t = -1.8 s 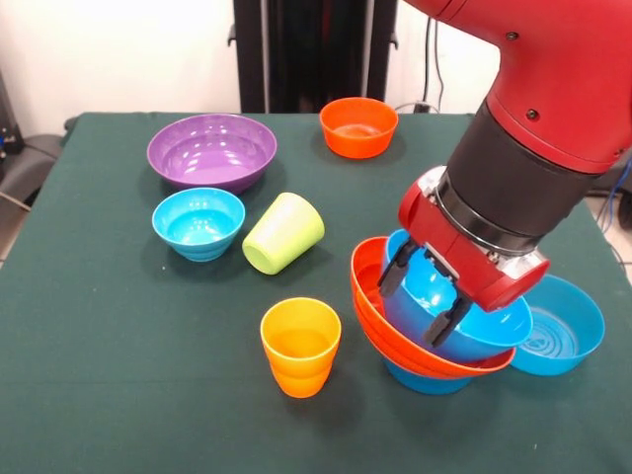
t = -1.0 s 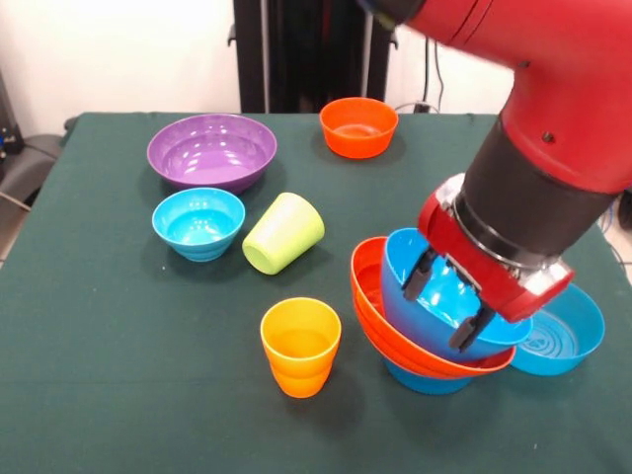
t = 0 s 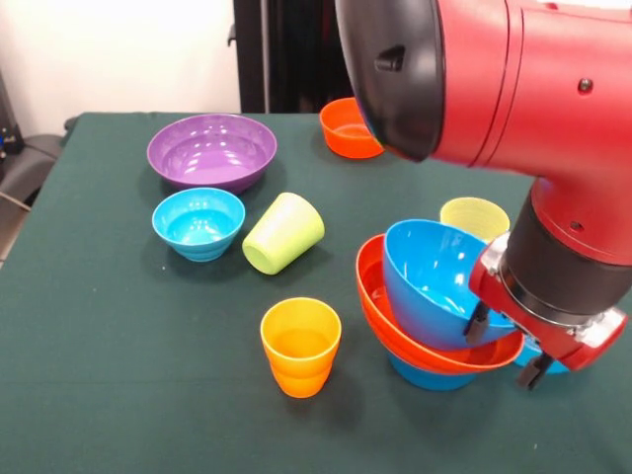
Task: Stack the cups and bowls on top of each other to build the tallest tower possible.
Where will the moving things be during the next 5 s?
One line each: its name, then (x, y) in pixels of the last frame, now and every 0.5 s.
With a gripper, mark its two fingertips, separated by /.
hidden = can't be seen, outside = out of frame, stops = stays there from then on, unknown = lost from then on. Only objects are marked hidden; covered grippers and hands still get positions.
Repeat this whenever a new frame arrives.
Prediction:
gripper: (519, 382)/(480, 349) (531, 387)/(492, 355) (534, 386)/(494, 354) (535, 383)/(495, 350) (509, 380)/(471, 347) (487, 380)/(451, 345) (479, 379)/(444, 344) (490, 380)/(456, 344) (485, 386)/(454, 348) (467, 385)/(438, 346) (456, 384)/(427, 345)

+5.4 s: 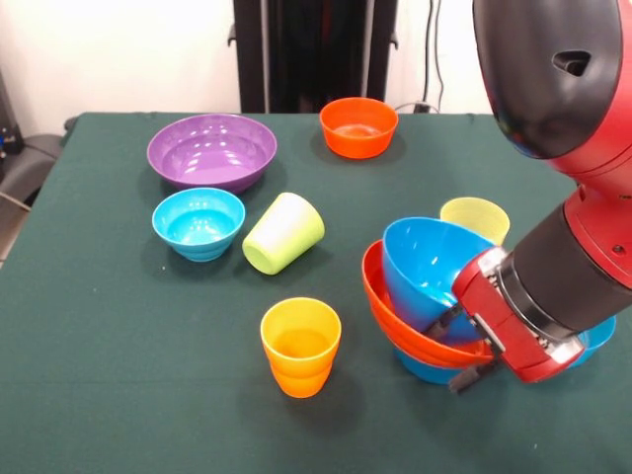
large blue bowl: (448, 281) (352, 297) (345, 301) (345, 299) (351, 289) (348, 273) (336, 249) (326, 235) (327, 231) (315, 232) (247, 248)
wide red-orange bowl: (441, 305) (380, 305) (376, 306) (373, 304) (371, 301) (361, 292) (345, 274) (333, 263) (334, 260) (322, 262) (255, 279)
orange cup: (300, 347) (218, 384) stops
translucent blue bowl: (440, 335) (426, 294) stops
gripper: (451, 386)/(428, 355) (431, 371)/(431, 371) (420, 372)/(420, 372) (418, 371)/(418, 371) (409, 366)/(409, 366) (398, 354)/(398, 354) (380, 332)/(380, 332) (370, 319)/(370, 319) (372, 316)/(372, 316) (356, 318)/(356, 318) (291, 334)/(291, 334)

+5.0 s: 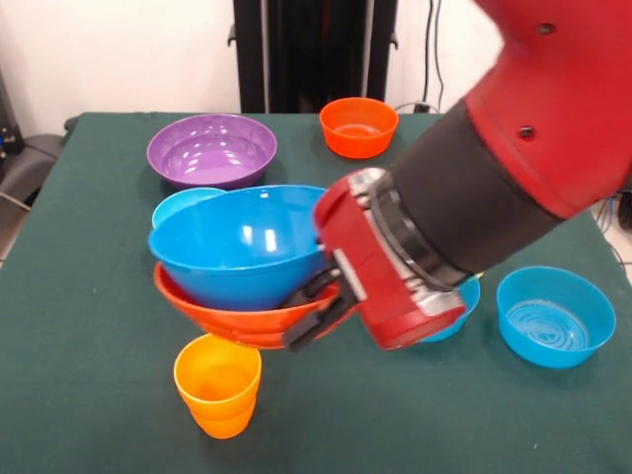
large blue bowl: (247, 248) (196, 264) (178, 281) (191, 293) (197, 302) (195, 314) (199, 315) (202, 317) (202, 319) (194, 317) (191, 319)
wide red-orange bowl: (255, 279) (203, 296) (185, 313) (197, 323) (202, 334) (202, 344) (205, 345) (207, 346) (208, 346) (208, 339) (210, 339)
gripper: (291, 334)/(291, 334) (216, 358)/(216, 358) (209, 372)/(209, 372) (225, 384)/(225, 384) (227, 390)/(227, 390) (230, 404)/(230, 404) (233, 404)/(233, 404) (236, 405)/(236, 405) (239, 407)/(239, 407) (250, 411)/(250, 411) (258, 413)/(258, 413)

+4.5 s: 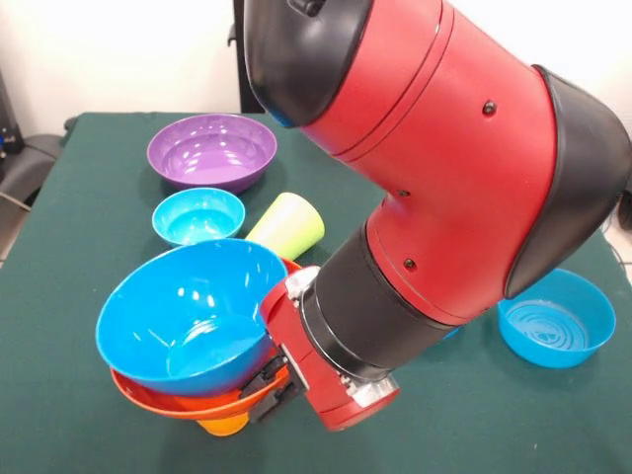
large blue bowl: (193, 317) (191, 319) (207, 308) (209, 309) (209, 309) (211, 309) stops
wide red-orange bowl: (208, 338) (210, 340) (216, 338) (215, 344) (214, 345) (218, 346) stops
gripper: (253, 411)/(253, 411) (259, 413)/(259, 413) (281, 437)/(253, 394) (282, 438)/(252, 393) (283, 438)/(254, 393) (309, 425)/(279, 380) (335, 400)/(305, 353) (333, 385)/(299, 334) (361, 378)/(324, 328) (561, 351)/(511, 312) outside

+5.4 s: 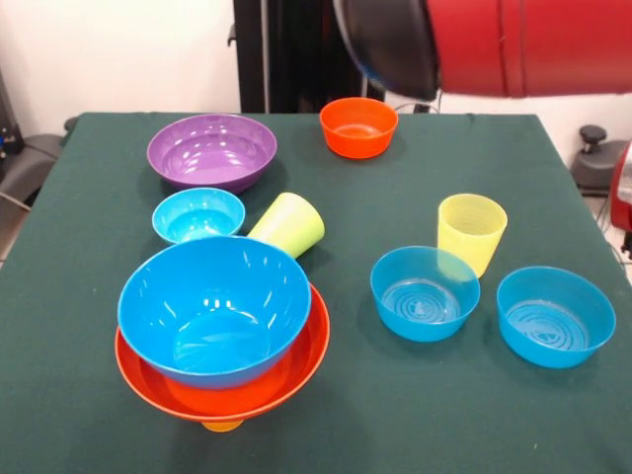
gripper: outside outside/(616, 229) outside/(583, 202) outside/(585, 187) (618, 221)/(568, 185) (559, 259)/(512, 221) (499, 306)/(457, 270) (496, 318)/(456, 283) (493, 326)/(456, 291) (499, 327)/(463, 290) (503, 326)/(468, 288)

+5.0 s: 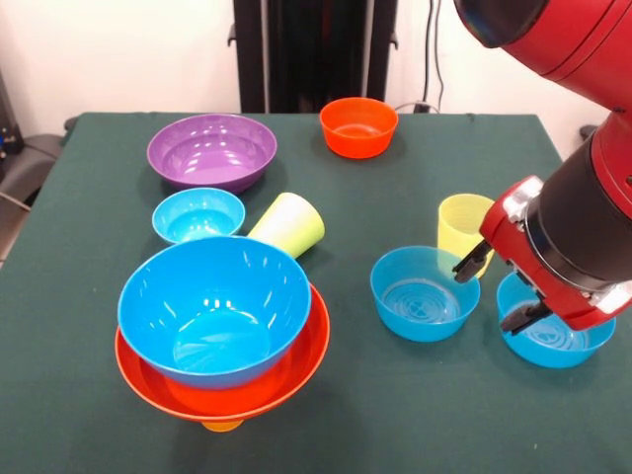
gripper: (504, 325)/(468, 287) (508, 318)/(475, 279) (526, 317)/(499, 274) (532, 315)/(509, 271) (530, 316)/(507, 271) (529, 333)/(506, 290) (529, 342)/(500, 303) (558, 354)/(517, 324) (630, 345)/(578, 321) outside/(627, 323) (587, 343)/(542, 320)

